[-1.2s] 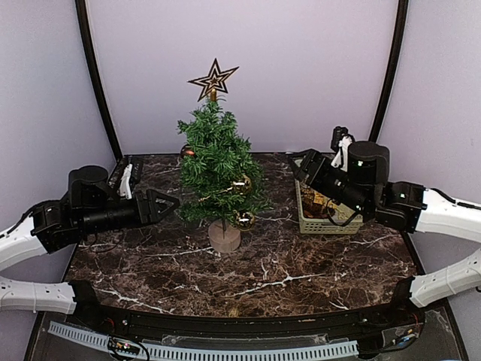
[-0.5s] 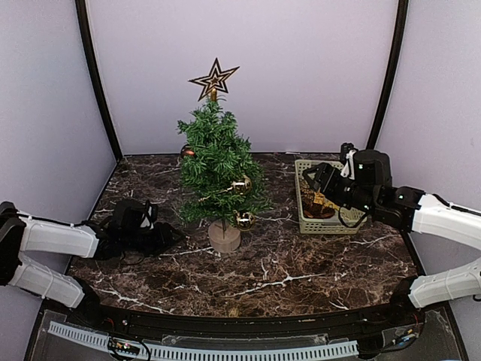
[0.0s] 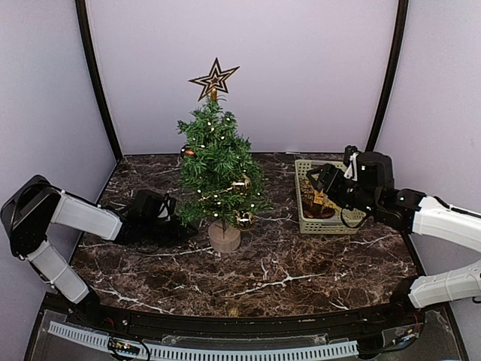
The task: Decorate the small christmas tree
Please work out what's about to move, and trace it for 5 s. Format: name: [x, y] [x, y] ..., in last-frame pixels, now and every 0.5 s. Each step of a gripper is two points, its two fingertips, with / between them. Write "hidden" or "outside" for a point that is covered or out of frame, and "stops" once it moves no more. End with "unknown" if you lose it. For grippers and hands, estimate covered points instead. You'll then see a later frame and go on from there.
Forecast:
gold berry sprig ornament: [190, 242] [191, 244] [177, 235] [159, 219] [178, 202] [196, 185] [214, 170] [214, 174] [211, 170] stops
robot's left gripper: [187, 237]/[197, 232] [187, 238]/[194, 234] [185, 240]/[188, 239] [158, 197]/[160, 196] [195, 151]/[197, 153] [209, 144]/[213, 145] [215, 146]/[218, 146] [206, 152]/[215, 152] [199, 154]/[213, 155] [179, 132]/[194, 131] [148, 137]/[164, 132]
robot's right gripper: [309, 173]/[325, 185] [310, 173]/[326, 186] [315, 171]/[330, 184] [321, 168]/[336, 181] [323, 167]/[337, 181] [324, 165]/[339, 179] [325, 167]/[339, 180] [326, 166]/[340, 180] [326, 166]/[340, 180] [326, 157]/[347, 169] [321, 152]/[347, 158]

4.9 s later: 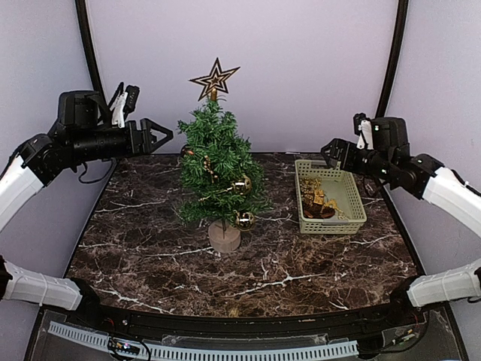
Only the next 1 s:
robot's left gripper: [155, 139]/[171, 134] [122, 160]/[137, 152] [96, 191]/[113, 183]
robot's right gripper: [322, 151]/[349, 158] [349, 154]/[372, 164] [380, 168]/[402, 179]

